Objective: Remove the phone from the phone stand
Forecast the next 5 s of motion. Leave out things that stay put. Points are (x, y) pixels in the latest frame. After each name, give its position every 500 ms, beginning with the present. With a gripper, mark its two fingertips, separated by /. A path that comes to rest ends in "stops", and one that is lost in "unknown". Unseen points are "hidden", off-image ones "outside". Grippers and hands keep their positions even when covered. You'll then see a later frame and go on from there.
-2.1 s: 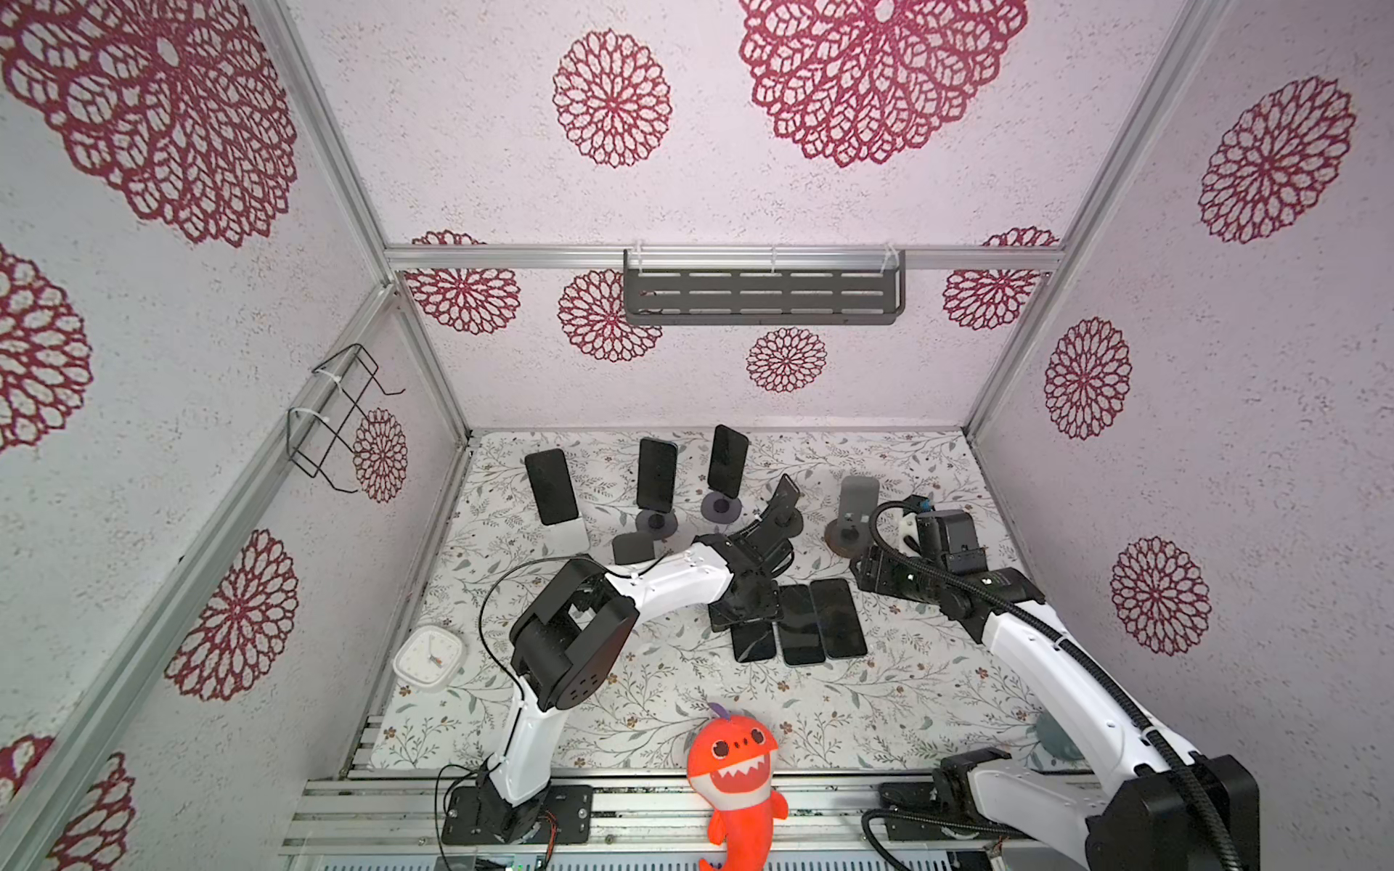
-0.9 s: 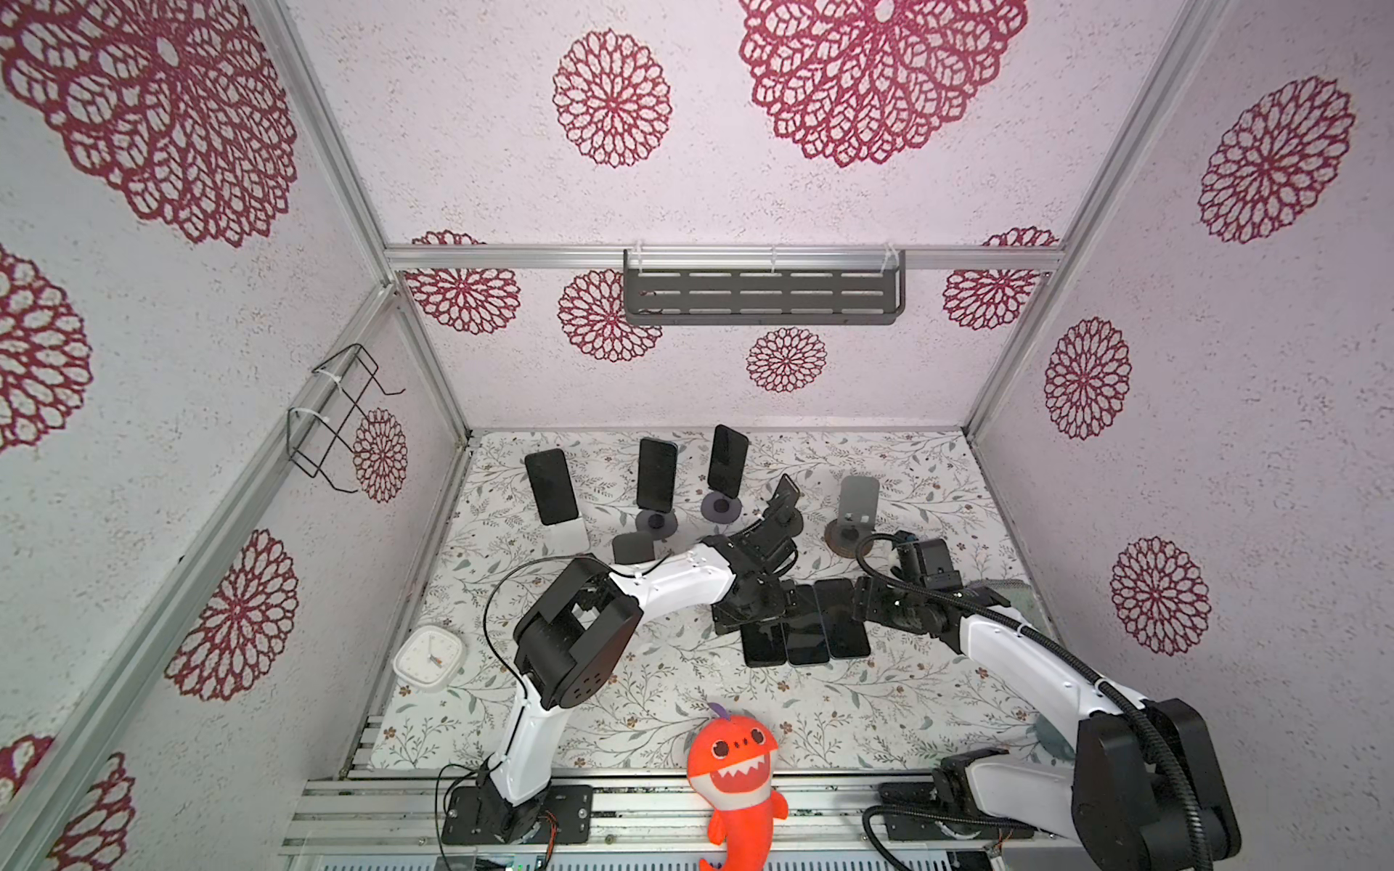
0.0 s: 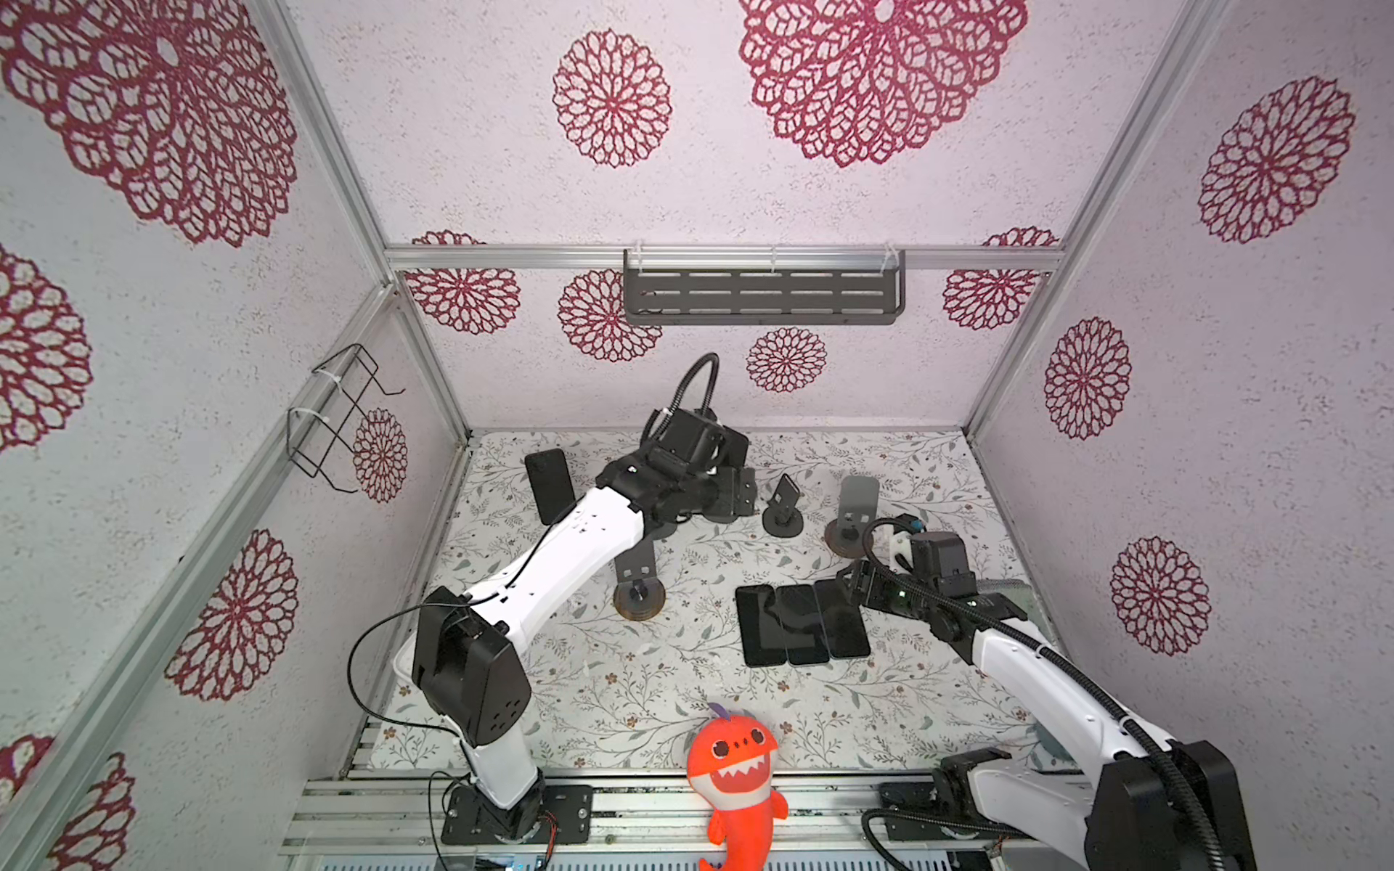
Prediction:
robot's left gripper: (701, 492)/(756, 493) (710, 415)/(762, 431) (707, 418)/(753, 435) (714, 423)/(758, 439) (713, 434)/(757, 450) (712, 435)/(757, 450) (713, 436)/(751, 449) (713, 436)/(749, 449) (714, 437)/(750, 450) (718, 439)/(755, 452) (723, 430)/(764, 443)
robot's right gripper: (838, 576)/(873, 586) (834, 543)/(866, 551) stops

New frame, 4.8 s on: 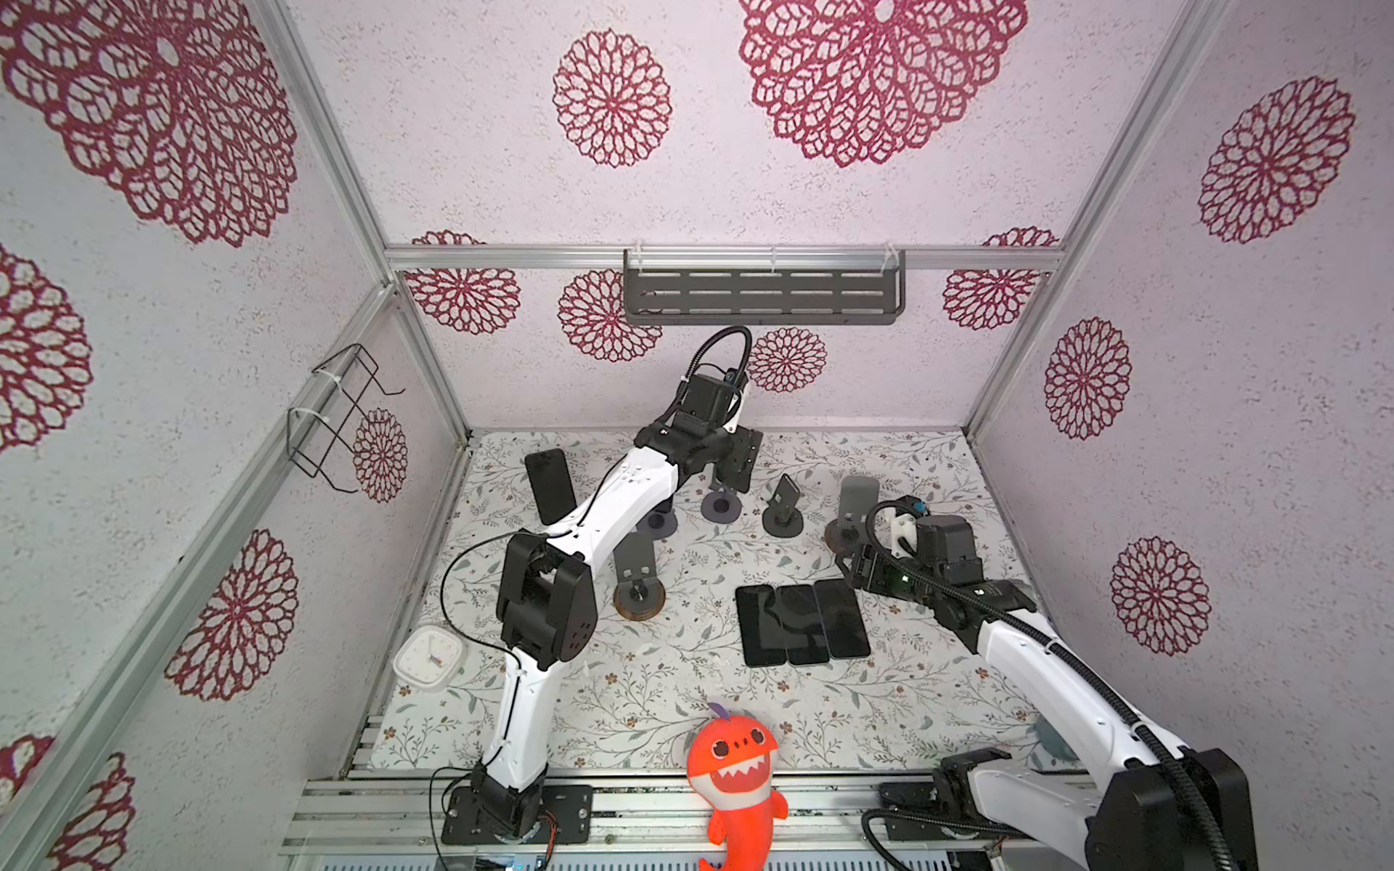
black smartphone: (736, 457) (745, 464) (736, 500) (734, 514) stops
robot's left gripper: (721, 432)/(760, 445) (718, 436)/(762, 444) (707, 486)/(749, 485) (708, 491)/(749, 487) (705, 493)/(746, 487) (703, 488)/(744, 482) (696, 495)/(747, 486) (715, 508)/(764, 499) stops
robot's right gripper: (838, 558)/(872, 567) (812, 527)/(840, 529) (758, 511)/(780, 505) (737, 514)/(749, 510) (732, 515)/(745, 511) (735, 538)/(739, 536) stops

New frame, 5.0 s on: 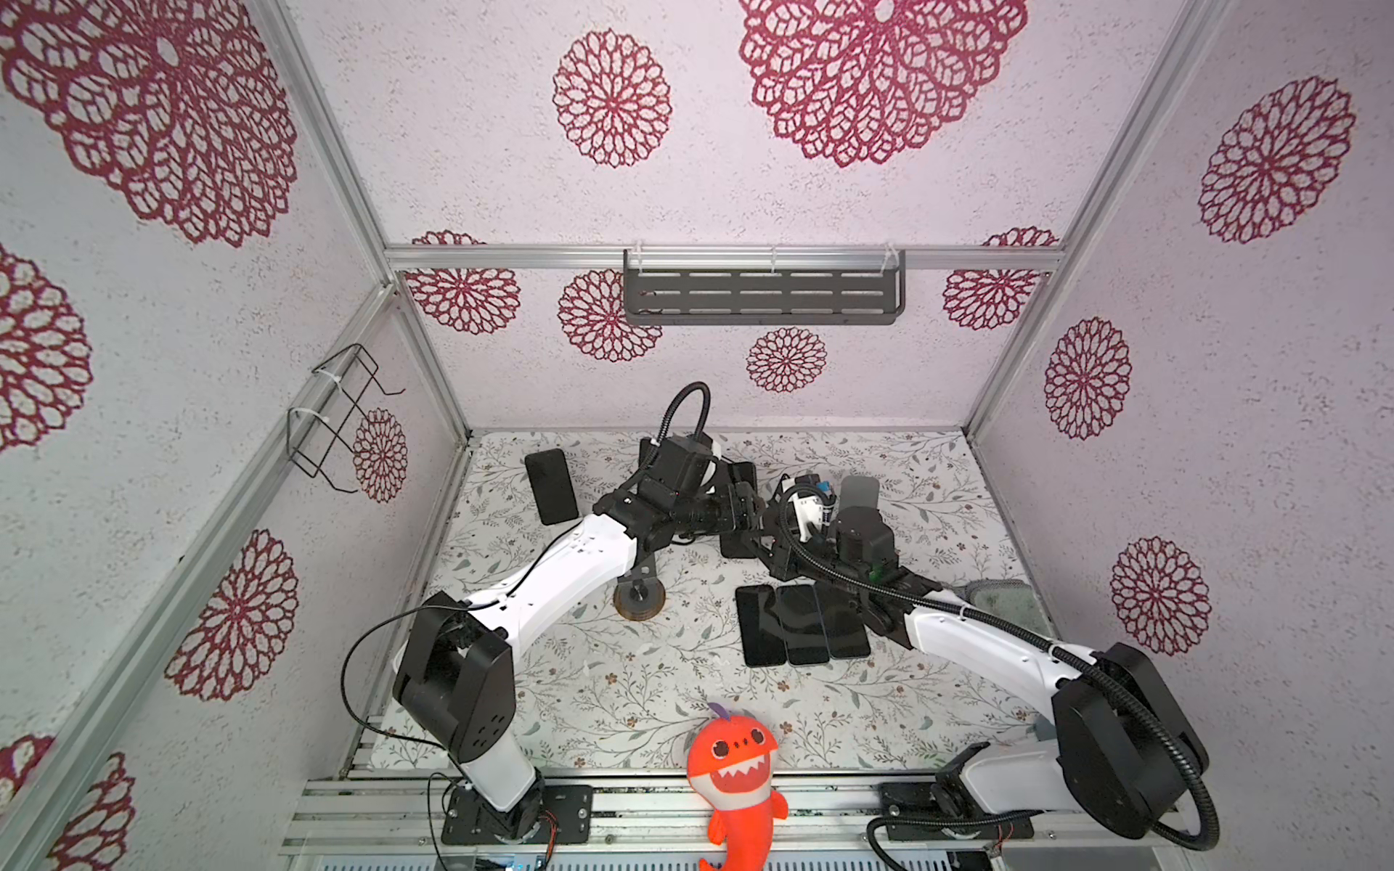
black smartphone: (738, 512) (732, 514) (712, 555) (718, 601) (723, 623) stops
robot's left gripper: (724, 514)/(763, 506) (718, 517)/(756, 509) (694, 554)/(735, 546) (699, 599)/(741, 593) (703, 622)/(744, 617) (699, 632)/(741, 625) (698, 634)/(748, 625) (695, 620)/(749, 615) (687, 556)/(746, 560) (614, 449)/(672, 440) (618, 425)/(672, 428)
robot's right gripper: (743, 536)/(746, 535) (736, 532)/(748, 530) (777, 540)/(797, 541) (832, 550)/(854, 555) (835, 555)/(856, 561) (835, 555)/(857, 561) (837, 554)/(859, 561) (838, 565)/(861, 571) (832, 573)/(871, 583) (816, 570)/(861, 579) (813, 567)/(859, 574)

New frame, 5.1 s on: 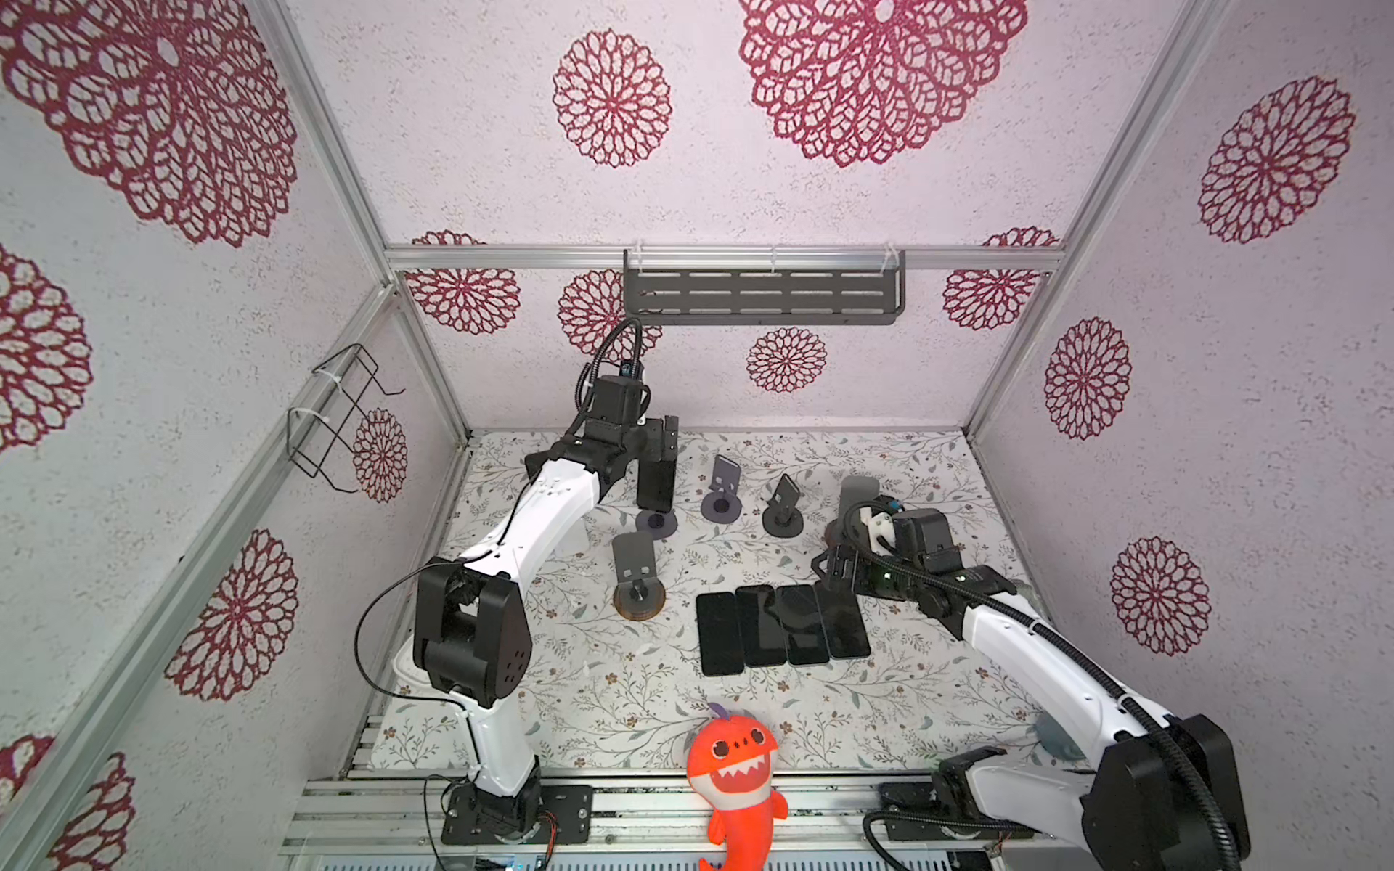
robot's left gripper: (617, 423)/(670, 428) (628, 437)/(677, 444) (631, 463)/(678, 469) (630, 469)/(678, 474) (633, 470)/(675, 473) (631, 457)/(674, 461) (628, 453)/(676, 458) (634, 470)/(680, 475) stops

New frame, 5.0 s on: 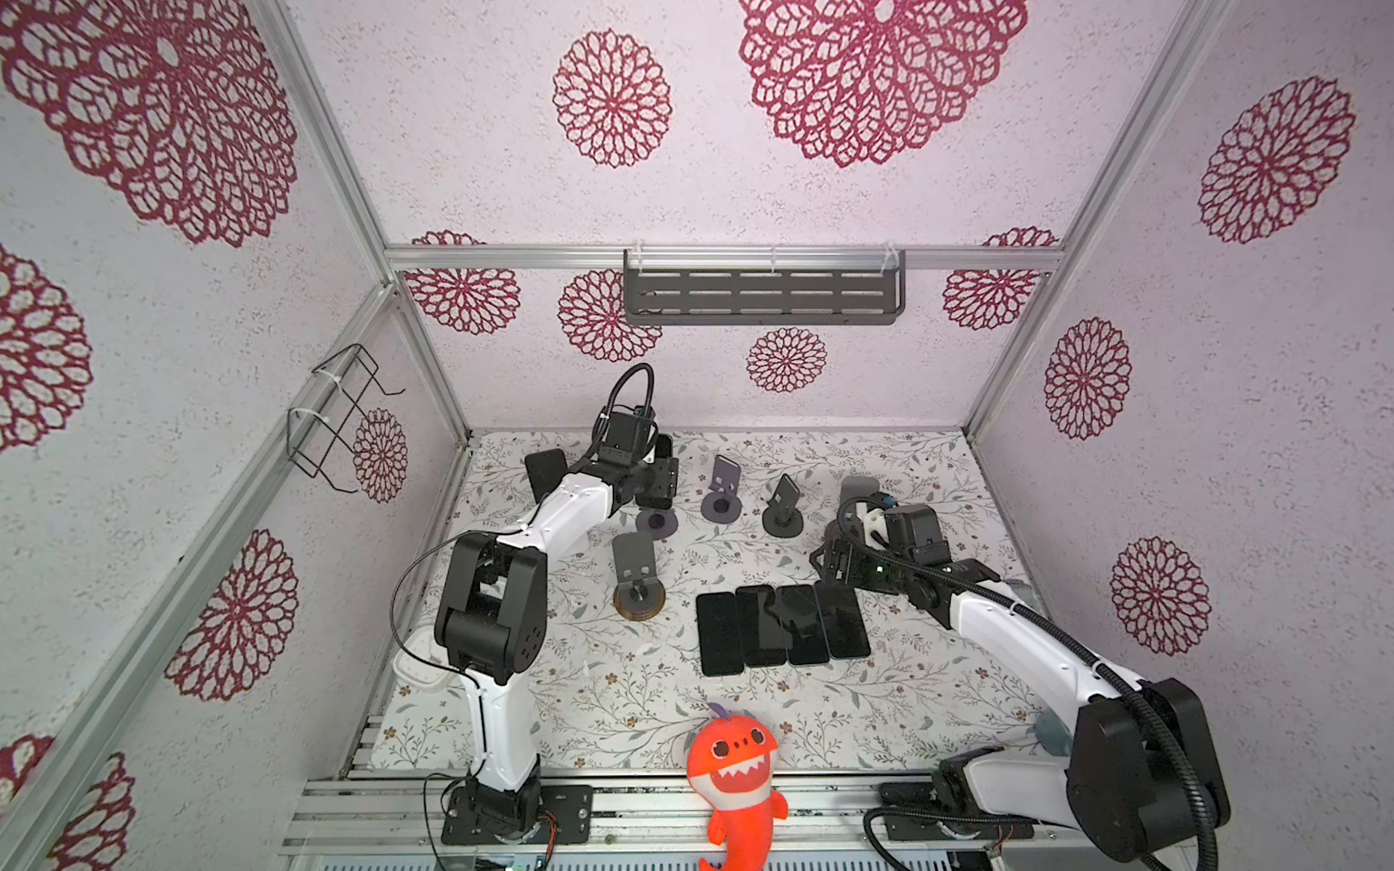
black smartphone: (656, 470) (680, 481) (690, 521) (688, 586) (658, 622) (616, 637) (598, 645) (606, 642) (607, 639) (606, 631) (630, 613)
grey phone stand with round wooden base: (636, 577) (636, 577) (636, 577) (636, 577) (636, 577) (636, 577) (636, 577) (635, 578) (628, 580) (660, 536) (804, 462)
robot's left gripper: (639, 470)/(675, 474) (657, 464)/(695, 470) (682, 512)/(722, 516) (671, 587)/(716, 582) (654, 619)/(700, 611) (584, 638)/(629, 619) (581, 647)/(624, 628) (589, 642)/(630, 624) (589, 640)/(630, 622) (586, 637)/(628, 619) (600, 612)/(643, 600)
robot's right gripper: (812, 558)/(857, 567) (807, 537)/(847, 544) (786, 496)/(811, 503) (786, 512)/(811, 521) (785, 531)/(812, 538) (680, 530)/(700, 525) (633, 547)/(651, 539) (632, 544)/(638, 541) (635, 542)/(636, 542) (656, 515)/(657, 515) (820, 409)/(822, 408)

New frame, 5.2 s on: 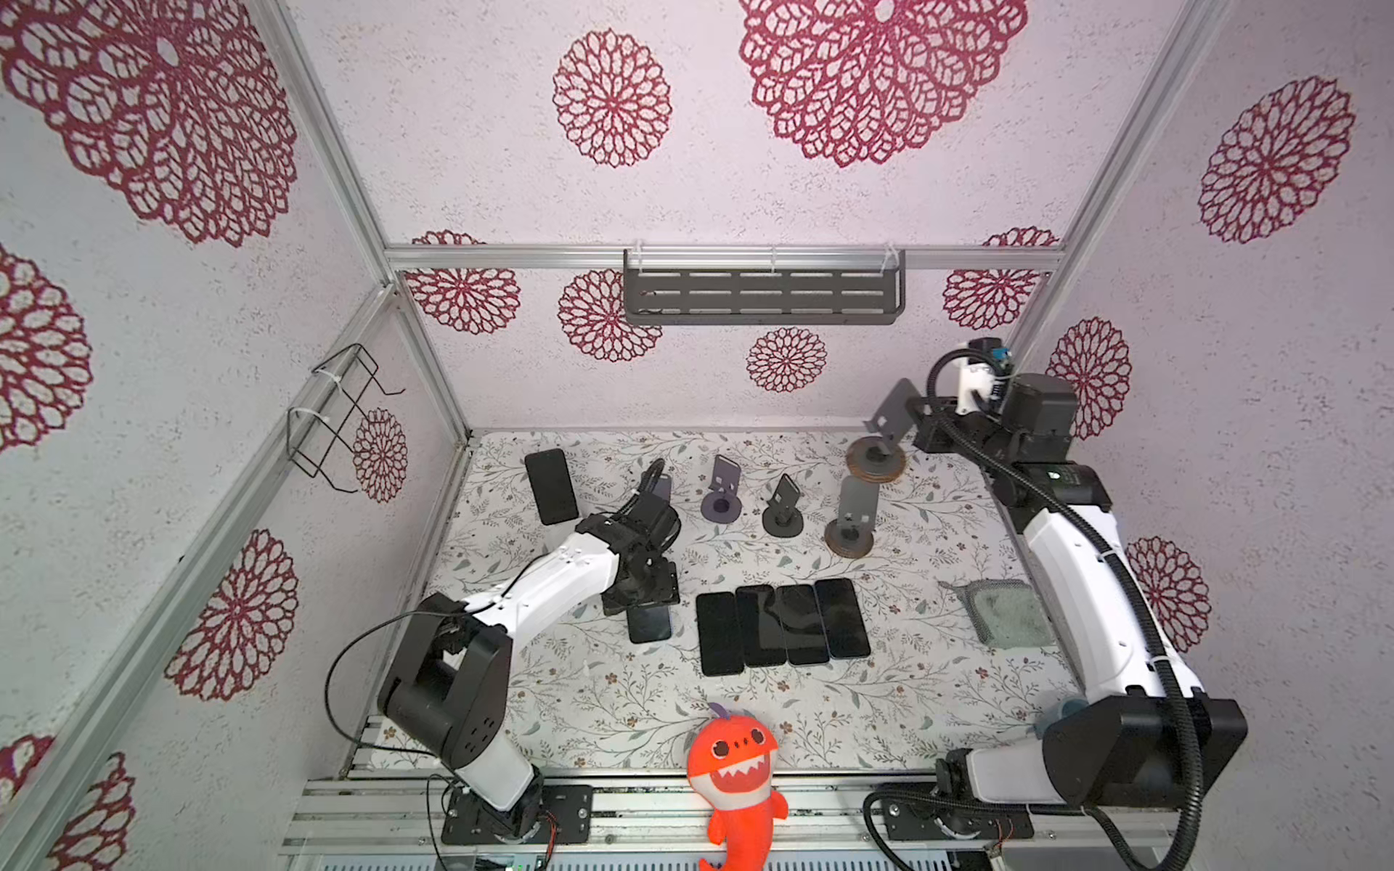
black smartphone: (647, 603) (660, 610) (666, 613) (673, 616) (673, 623) stops
grey phone stand with round wooden base: (884, 433) (971, 503) (943, 501) (915, 499) (912, 507) stops
robot's left gripper: (627, 605)/(668, 597) (641, 612)/(682, 606) (649, 618)/(689, 613) (654, 620)/(694, 615) (656, 630)/(696, 624) (656, 632)/(701, 625) (658, 637)/(703, 628) (643, 634)/(698, 626) (595, 566)/(651, 550) (492, 477)/(549, 451) (481, 452)/(532, 429)
robot's right gripper: (909, 402)/(911, 402) (995, 468)/(998, 468) (969, 474)/(971, 474) (942, 474)/(944, 474) (934, 487)/(936, 487) (931, 491)/(936, 492) (922, 490)/(951, 496) (928, 474)/(972, 485) (933, 499)/(980, 514) (915, 533)/(960, 553) (902, 552)/(946, 571)

